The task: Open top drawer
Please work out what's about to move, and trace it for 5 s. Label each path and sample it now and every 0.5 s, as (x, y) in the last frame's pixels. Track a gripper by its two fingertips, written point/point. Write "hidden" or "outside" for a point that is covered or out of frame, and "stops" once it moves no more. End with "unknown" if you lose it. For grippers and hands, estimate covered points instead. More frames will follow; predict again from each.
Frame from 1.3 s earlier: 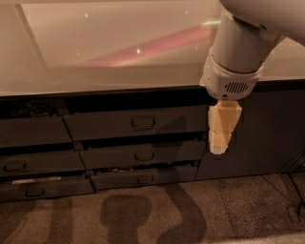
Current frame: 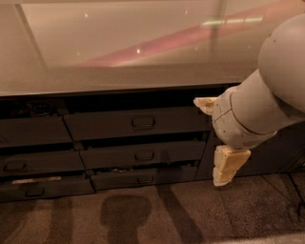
robot gripper: (195, 101)/(220, 183) (200, 117)/(219, 184) (203, 126)/(217, 183) (204, 130)/(218, 184) (204, 135)/(221, 193) (204, 140)/(223, 202) (198, 137)/(217, 198) (183, 130)/(203, 188) (155, 125)/(181, 180) (160, 118)/(183, 173) (167, 114)/(187, 165)

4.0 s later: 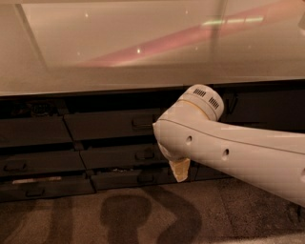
robot gripper: (155, 125)/(181, 180) (160, 118)/(183, 173) (167, 114)/(187, 165) (174, 110)/(190, 157) (178, 109)/(193, 154) (181, 108)/(195, 153) (181, 107)/(196, 153) (182, 107)/(197, 153) (183, 107)/(198, 152) (187, 105)/(199, 147) (190, 103)/(200, 143)

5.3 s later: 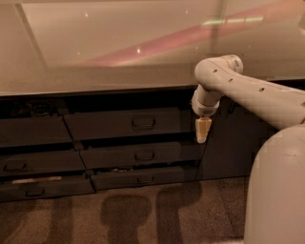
dark gray drawer: (142, 118) (142, 118) (142, 118) (142, 120) (142, 120) (142, 121) (142, 122) (142, 124) stops
robot gripper: (192, 102)/(201, 142) (192, 108)/(198, 133) (193, 115)/(195, 124) (193, 116)/(195, 120) (193, 117)/(195, 119) (193, 117)/(196, 120) (193, 118)/(196, 121) (194, 119)/(196, 122) (194, 121)/(197, 123) (195, 122)/(197, 125) (195, 123)/(197, 126)

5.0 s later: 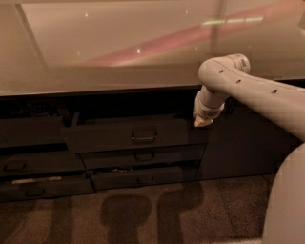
dark gray drawer: (142, 126) (142, 127) (142, 127) (142, 128) (143, 129) (143, 130) (143, 131) (143, 132) stops
robot gripper: (195, 123)/(197, 126) (196, 125)/(198, 128) (195, 125)/(198, 128) (196, 127)/(198, 130) (197, 128)/(199, 131) (197, 129)/(199, 133) (197, 131)/(200, 134) (198, 133)/(201, 136) (198, 134)/(201, 137) (199, 134)/(202, 137) (201, 133)/(203, 136)

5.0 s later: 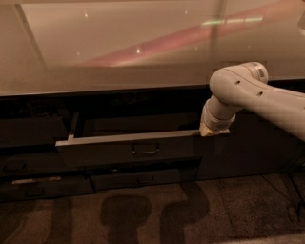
dark gray drawer: (143, 133) (143, 133) (143, 133) (143, 133) (143, 133) (143, 133) (143, 133) (143, 134) (143, 137) (144, 140) (144, 143)
green chip bag: (129, 96) (129, 96) (129, 96) (129, 96) (129, 96) (129, 96) (129, 96) (129, 97) (128, 101) (128, 104) (128, 107)
robot gripper: (201, 133)/(203, 136) (200, 131)/(203, 134) (201, 124)/(203, 127) (186, 114)/(188, 117) (188, 118)/(191, 121) (189, 122)/(191, 124) (189, 125)/(192, 128) (189, 128)/(191, 131) (190, 132)/(192, 135) (191, 136)/(193, 139) (194, 144)/(197, 148)

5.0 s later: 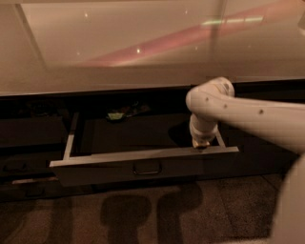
dark gray drawer: (144, 143) (145, 151) (146, 163) (147, 173) (148, 175) (148, 175) (148, 175) (149, 184) (150, 187) stops
green chip bag: (128, 107) (127, 115) (127, 129) (127, 143) (127, 145) (127, 145) (127, 145) (128, 160) (128, 164) stops
robot gripper: (194, 144)/(197, 148) (196, 151)/(201, 162) (197, 152)/(208, 184) (198, 151)/(214, 202) (198, 150)/(214, 202) (198, 154)/(215, 206) (199, 167)/(217, 221) (200, 175)/(218, 231) (201, 167)/(218, 226) (201, 153)/(216, 217) (199, 146)/(213, 214)

